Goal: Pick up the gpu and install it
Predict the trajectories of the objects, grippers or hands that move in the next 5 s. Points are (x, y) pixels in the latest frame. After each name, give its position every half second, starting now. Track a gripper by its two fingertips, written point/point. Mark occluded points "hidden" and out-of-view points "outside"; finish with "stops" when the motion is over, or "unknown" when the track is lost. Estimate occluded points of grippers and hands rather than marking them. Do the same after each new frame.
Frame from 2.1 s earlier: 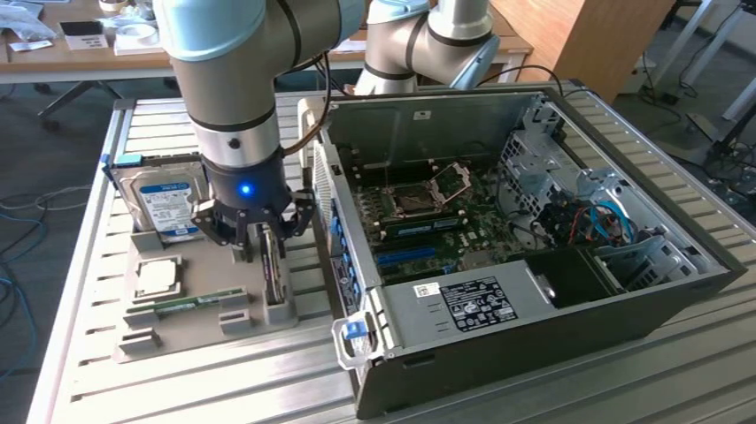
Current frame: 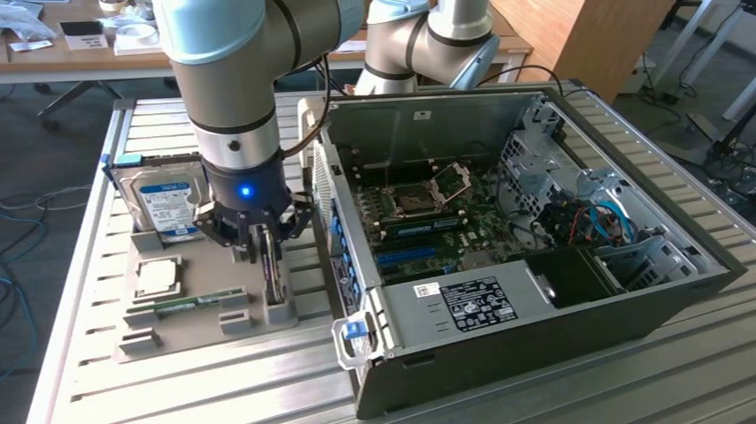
graphics card: (269, 256) (269, 256) (268, 256) (267, 256) (267, 256) (268, 256) (268, 256) (268, 254) (266, 248) (265, 241) (263, 234)
gripper: (279, 255)/(256, 258) (279, 255)/(256, 258) (274, 256)/(261, 258) (274, 256)/(261, 258) (274, 256)/(261, 258) (275, 256)/(261, 258) (275, 256)/(262, 258) (275, 255)/(261, 257) (274, 250)/(260, 252) (273, 242)/(259, 244) (271, 232)/(257, 234)

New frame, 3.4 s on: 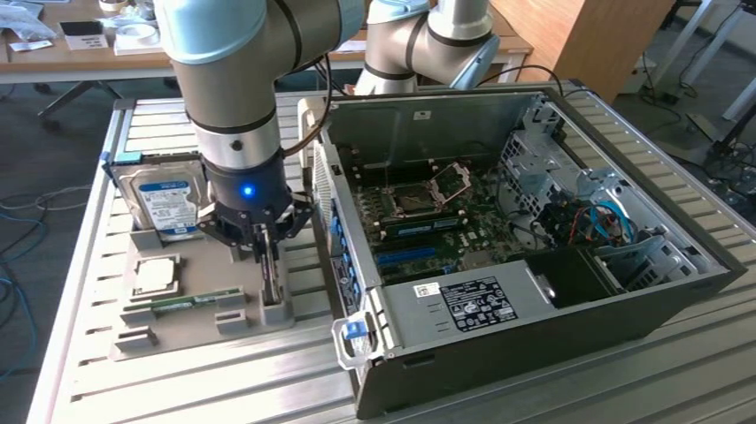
graphics card: (268, 256) (267, 249) (265, 242) (264, 236) (261, 225) (259, 212) (257, 199) (255, 184) (253, 170) (251, 159) (250, 153)
gripper: (275, 256)/(262, 258) (274, 251)/(261, 253) (273, 244)/(259, 246) (271, 234)/(257, 236) (270, 223)/(255, 225) (268, 211)/(253, 213) (266, 197)/(250, 199) (263, 180)/(247, 182) (261, 166)/(244, 168) (259, 154)/(242, 156) (258, 144)/(240, 146)

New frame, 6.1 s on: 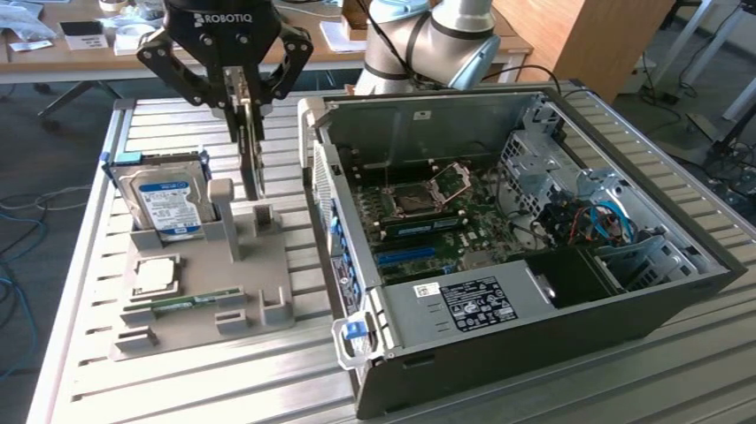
graphics card: (247, 140) (248, 140) (252, 139) (262, 136) (277, 134) (298, 133) (320, 131) (341, 130) (362, 129) (382, 127) (401, 126)
gripper: (257, 140)/(239, 141) (258, 139)/(240, 141) (262, 138)/(245, 140) (271, 135)/(253, 137) (283, 133)/(265, 135) (299, 131)/(282, 133) (315, 129)/(298, 131) (331, 128)/(314, 129) (362, 124)/(346, 126) (380, 123)/(364, 124) (405, 120)/(391, 122)

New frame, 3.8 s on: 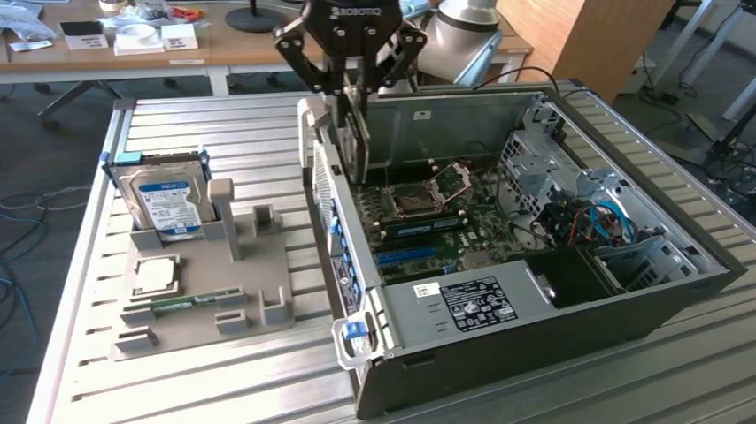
graphics card: (354, 130) (374, 128) (393, 126) (413, 125) (432, 123) (445, 122) (457, 121) (469, 120) (481, 118) (494, 116) (507, 115)
gripper: (348, 126)/(332, 127) (373, 123)/(357, 125) (399, 121)/(383, 122) (416, 119)/(401, 120) (434, 117)/(420, 119) (450, 116)/(436, 117) (462, 115)/(449, 116) (473, 114)/(459, 115) (487, 113)/(473, 114) (502, 111)/(489, 112) (516, 110)/(503, 111)

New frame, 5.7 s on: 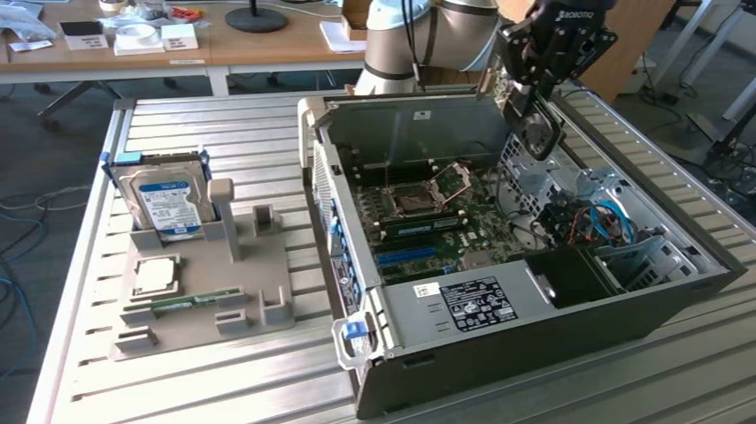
gripper: (532, 108)/(519, 110) (532, 108)/(520, 109) (539, 108)/(527, 109) (545, 108)/(533, 109) stops

